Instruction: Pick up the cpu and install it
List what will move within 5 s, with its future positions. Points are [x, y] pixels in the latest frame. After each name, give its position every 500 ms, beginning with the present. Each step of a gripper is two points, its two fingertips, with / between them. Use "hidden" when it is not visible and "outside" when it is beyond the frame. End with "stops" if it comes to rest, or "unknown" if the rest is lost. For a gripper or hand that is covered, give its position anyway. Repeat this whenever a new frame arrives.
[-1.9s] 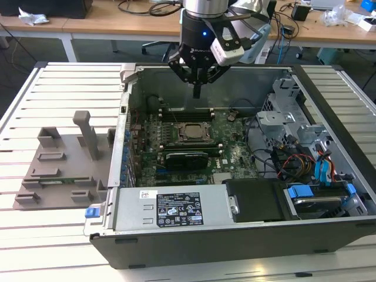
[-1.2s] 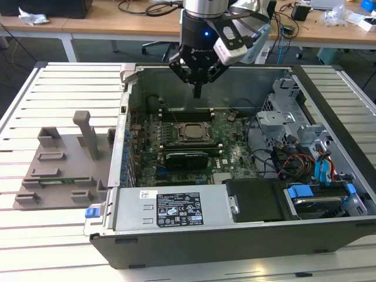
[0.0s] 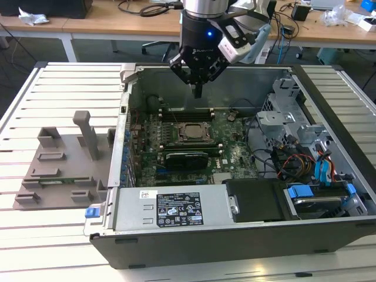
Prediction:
gripper: [197, 97]/[197, 98] [197, 97]/[197, 97] [197, 97]/[197, 97] [195, 97]/[195, 97] [192, 97]/[192, 97] [188, 99]/[188, 99] [180, 101]/[180, 101] [167, 103]/[167, 103] [164, 104]/[164, 104] [165, 107]/[165, 107] [169, 108]/[168, 108]

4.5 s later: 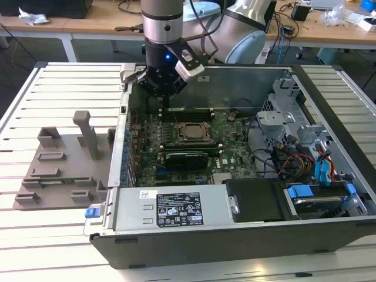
metal CPU socket lever: [173, 115] [177, 116] [181, 116] [185, 117] [188, 117] stops
gripper: [165, 107]/[165, 107] [169, 108]/[168, 108] [174, 108]/[174, 108] [178, 109]/[178, 109] [180, 109]/[180, 109] [180, 110]/[180, 110] [180, 110]/[180, 110] [180, 111]/[180, 111] [181, 115]/[181, 115] [182, 117]/[182, 117] [184, 119]/[184, 119]

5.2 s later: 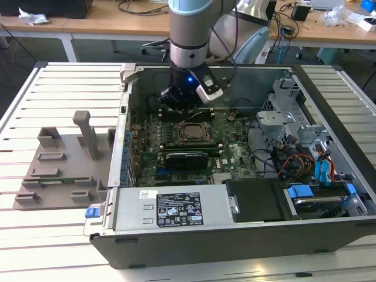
gripper: [185, 119]/[184, 119] [185, 119]/[185, 119] [187, 120]/[187, 120] [190, 121]/[190, 121] [193, 121]/[192, 121] [195, 122]/[194, 122] [196, 123]/[195, 123] stops

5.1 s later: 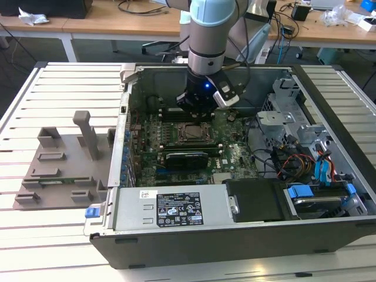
gripper: [198, 122]/[198, 122] [198, 122]/[198, 122] [199, 120]/[198, 120] [199, 121]/[199, 121] [200, 123]/[199, 123] [200, 125]/[200, 125] [200, 124]/[200, 124] [201, 121]/[200, 121] [201, 119]/[201, 119] [201, 116]/[201, 116] [202, 113]/[201, 113]

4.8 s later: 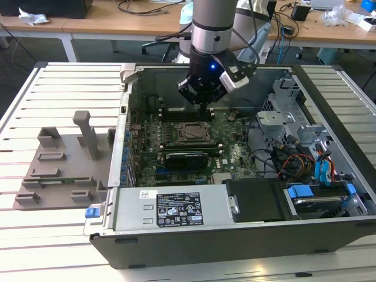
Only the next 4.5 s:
gripper: [202, 114]/[201, 114] [202, 112]/[202, 112] [202, 109]/[202, 109] [202, 108]/[202, 108] [203, 106]/[202, 106] [203, 106]/[203, 106] [203, 106]/[203, 106] [203, 106]/[203, 106] [204, 111]/[203, 111] [204, 114]/[204, 114]

